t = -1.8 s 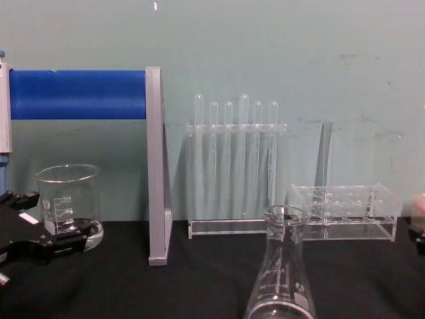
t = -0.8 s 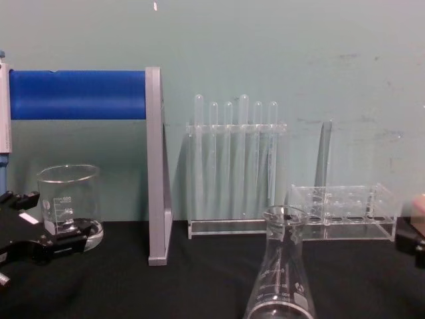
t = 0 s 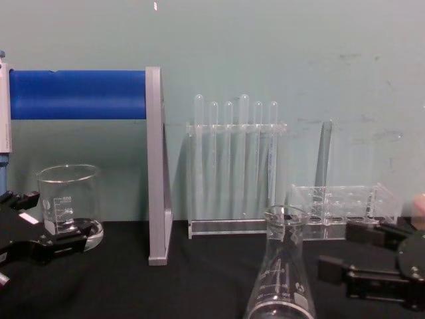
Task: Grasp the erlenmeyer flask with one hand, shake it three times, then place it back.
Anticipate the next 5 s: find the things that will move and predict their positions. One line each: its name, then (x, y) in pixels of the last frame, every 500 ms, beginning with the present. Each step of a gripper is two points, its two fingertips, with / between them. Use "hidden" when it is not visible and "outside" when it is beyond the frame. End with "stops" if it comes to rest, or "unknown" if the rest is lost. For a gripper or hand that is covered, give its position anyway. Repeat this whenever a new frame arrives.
glass erlenmeyer flask: (282, 287) (282, 287) (282, 287) (282, 287) (282, 287) (282, 287) (282, 287) (282, 287) (306, 267) (346, 233) (369, 207)
robot's right gripper: (325, 261)/(352, 226) (292, 269)/(320, 236) (267, 263)/(295, 231) (260, 256)/(289, 225) (260, 257)/(289, 226) (260, 257)/(289, 226) (264, 250)/(284, 229) (268, 247)/(281, 233) (274, 240)/(287, 227) (310, 166)/(332, 160) (382, 155)/(409, 152)

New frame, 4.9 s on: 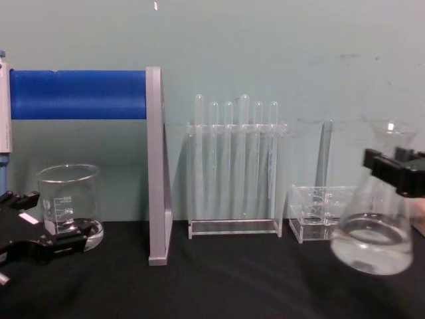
glass erlenmeyer flask: (379, 207) (332, 209) (285, 212) (260, 215) (337, 207) (420, 220) (408, 208) (399, 208) (390, 209) (407, 217) (401, 229)
robot's right gripper: (372, 155)/(397, 152) (384, 154)/(411, 151) (278, 159)/(304, 153) (216, 168)/(242, 159) (335, 149)/(361, 144) outside (386, 154)/(413, 149) (263, 164)/(288, 157) (290, 162)/(315, 155) outside outside

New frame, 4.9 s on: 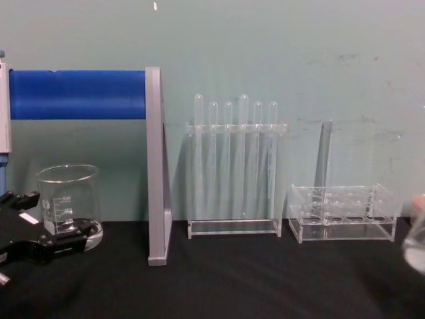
glass erlenmeyer flask: (420, 233) (327, 217) (288, 216) (358, 215) (398, 223) (349, 217) (318, 217) (300, 223) (282, 229) (280, 257) (277, 278)
robot's right gripper: outside (322, 166)/(347, 160) (252, 167)/(277, 160) (362, 153)/(388, 148) outside (371, 162)/(397, 157) (279, 165)/(303, 158) (275, 163)/(299, 156) (269, 178)/(291, 169) (263, 212)/(284, 199) (260, 235)/(279, 220)

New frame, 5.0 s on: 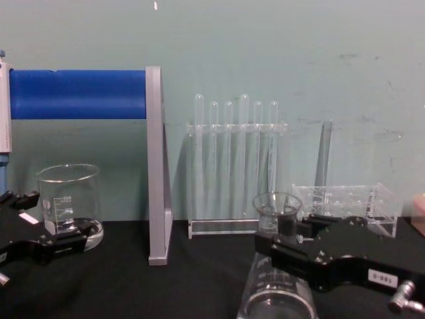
glass erlenmeyer flask: (277, 278) (280, 285) (284, 293) stops
robot's right gripper: (260, 235)/(279, 220) (262, 251)/(280, 235) (267, 256)/(285, 240) (266, 258)/(284, 241) (266, 258)/(284, 241) (258, 267)/(292, 236) (256, 270)/(295, 233) (256, 269)/(295, 233) (278, 279)/(317, 240) (345, 287)/(386, 251) (389, 244)/outside

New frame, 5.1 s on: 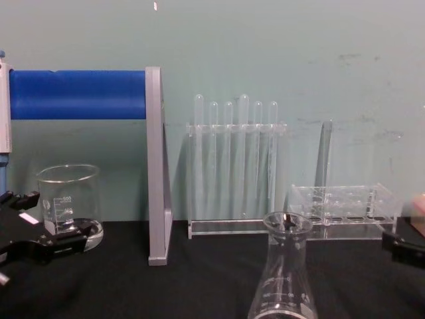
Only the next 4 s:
robot's right gripper: (387, 238)/outside (373, 226)/(424, 216) stops

